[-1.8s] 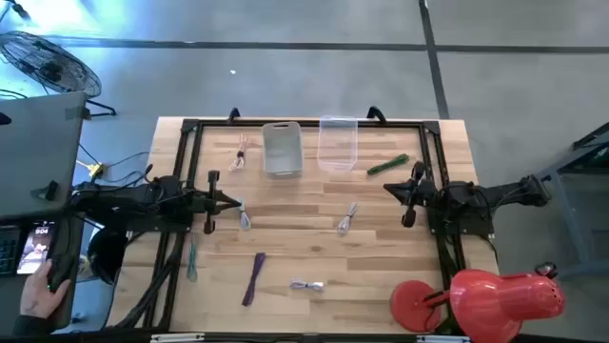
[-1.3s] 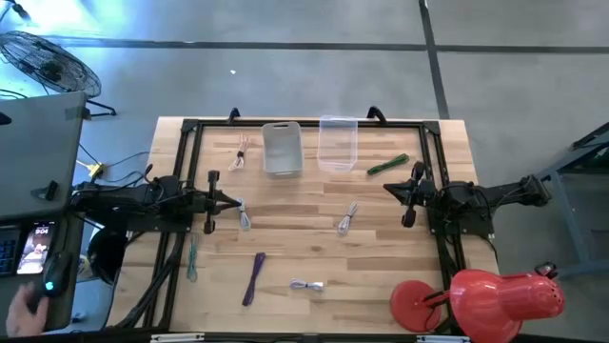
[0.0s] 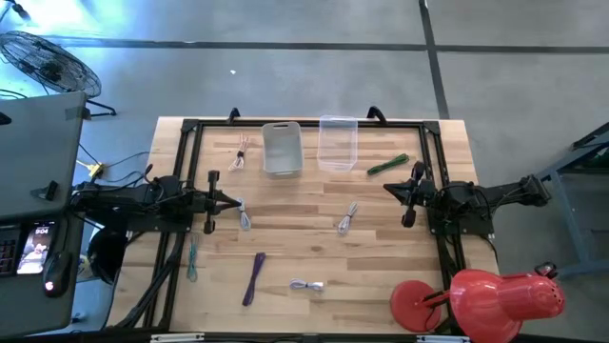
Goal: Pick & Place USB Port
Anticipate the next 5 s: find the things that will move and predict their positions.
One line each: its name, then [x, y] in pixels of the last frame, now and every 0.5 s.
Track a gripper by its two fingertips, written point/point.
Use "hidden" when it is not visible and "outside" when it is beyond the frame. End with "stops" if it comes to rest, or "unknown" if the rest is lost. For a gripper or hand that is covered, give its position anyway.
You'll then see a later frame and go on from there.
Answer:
robot's right gripper: [383, 186]/[383, 186] [384, 186]/[384, 186] [392, 170]/[394, 167] [396, 147]/[404, 136] [400, 125]/[409, 114] [381, 122]/[388, 112] [384, 145]/[386, 135] [389, 165]/[388, 155] [387, 171]/[385, 161] [382, 169]/[381, 159] [380, 171]/[378, 162]

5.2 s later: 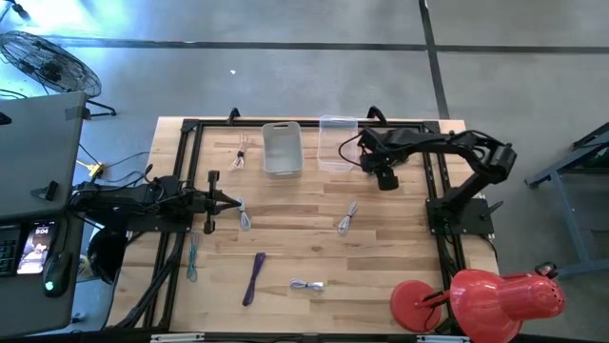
green bundled cable: [388, 165] [389, 165] [391, 166] [394, 167] hidden hidden hidden hidden hidden [309, 190] [295, 205]
robot's left gripper: [241, 206]/[241, 206] [241, 206]/[241, 206] [241, 206]/[241, 206] [241, 206]/[241, 206] [241, 207]/[241, 207] [240, 211]/[240, 211] [241, 203]/[241, 203] [241, 187]/[241, 187] [235, 176]/[236, 185] [261, 181]/[262, 195] [282, 196]/[279, 210]
robot's right gripper: [380, 174]/[378, 164] [377, 175]/[375, 167] [377, 166]/[377, 165] [382, 169]/[382, 169] [380, 160]/[381, 160] [376, 161]/[377, 161] [373, 163]/[373, 163] [344, 167]/[344, 166] [329, 180]/[329, 180] [301, 199]/[301, 198] [290, 220]/[289, 219]

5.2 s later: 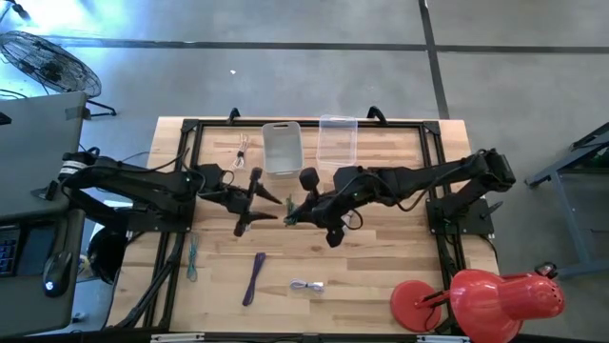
green bundled cable: [289, 211] [288, 213] [286, 216] [286, 216] [285, 212] [276, 190] [268, 164] [273, 160] [279, 155] [281, 152] hidden
robot's left gripper: [283, 204]/[279, 217] [286, 202]/[283, 216] [286, 204]/[282, 217] [291, 209]/[287, 222] [296, 211]/[296, 212] [287, 186]/[287, 187] [256, 147]/[256, 148] [264, 134]/[264, 135] [271, 138]/[271, 138] [274, 137]/[273, 137] [273, 130]/[272, 131]
robot's right gripper: [290, 220]/[289, 219] [289, 223]/[289, 223] [287, 225]/[286, 225] [286, 225]/[286, 224] [287, 222]/[286, 222] [288, 196]/[289, 184] [313, 173]/[318, 160] [317, 173]/[321, 159] [319, 173]/[323, 159] stops

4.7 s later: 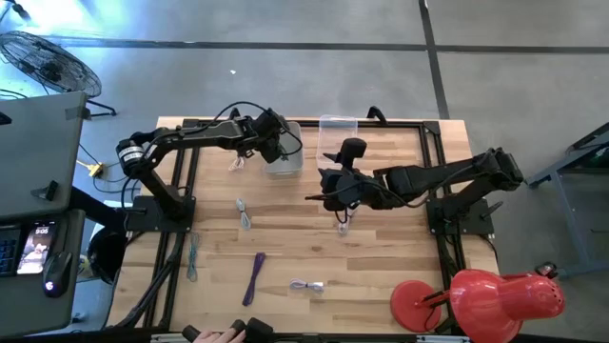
robot's left gripper: [274, 134]/[273, 135] [274, 131]/[273, 132] [275, 126]/[271, 130] [277, 131]/[271, 137] [282, 141]/[276, 147] [278, 125]/[274, 133] [281, 143]/[277, 151] [285, 144]/[280, 152] [283, 145]/[278, 153] [258, 164]/[253, 171] [259, 176]/[254, 184]
robot's right gripper: [320, 169]/[325, 155] [320, 169]/[325, 156] [320, 172]/[324, 159] [321, 171]/[325, 158] [324, 172]/[327, 159] [324, 173]/[328, 160] [325, 176]/[328, 162] [326, 176]/[329, 162] [330, 177]/[333, 164] [347, 215]/[342, 202] [353, 222]/[348, 210]

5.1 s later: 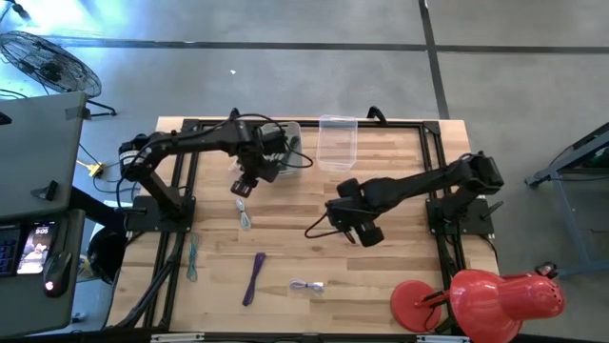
robot's left gripper: [260, 178]/[255, 186] [252, 180]/[247, 188] [227, 181]/[223, 189] [227, 181]/[224, 191] [241, 180]/[238, 190] stops
robot's right gripper: [357, 223]/[351, 211] [357, 229]/[351, 218] [355, 228]/[350, 217] [357, 219]/[351, 209] [351, 223]/[345, 213] [350, 226]/[345, 216] [347, 218]/[346, 217] [346, 216]/[346, 216] [345, 214]/[345, 214] [345, 217]/[344, 212] [356, 212]/[353, 201]

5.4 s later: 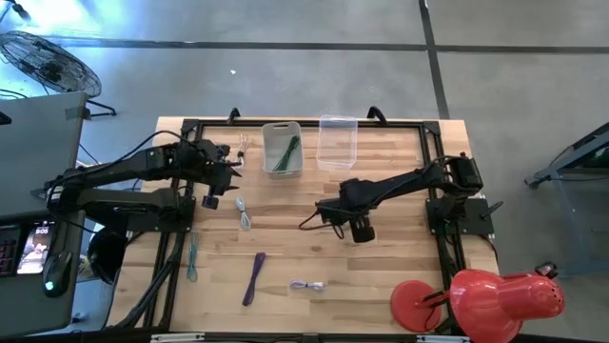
robot's left gripper: [241, 177]/[239, 187] [242, 180]/[240, 190] [242, 180]/[240, 190] [245, 177]/[244, 187] [245, 159]/[246, 169] [247, 158]/[248, 168] [243, 162]/[244, 172] [243, 163]/[244, 173] [244, 171]/[245, 181] [241, 153]/[243, 163] [235, 163]/[235, 172]
robot's right gripper: [359, 219]/[356, 207] [357, 224]/[354, 213] [353, 225]/[351, 215] [351, 217]/[351, 216] [342, 187]/[342, 186] [325, 142]/[326, 141] [333, 131]/[333, 131] [331, 139]/[337, 133] [314, 181]/[316, 171] [317, 218]/[315, 207] [317, 218]/[315, 207]

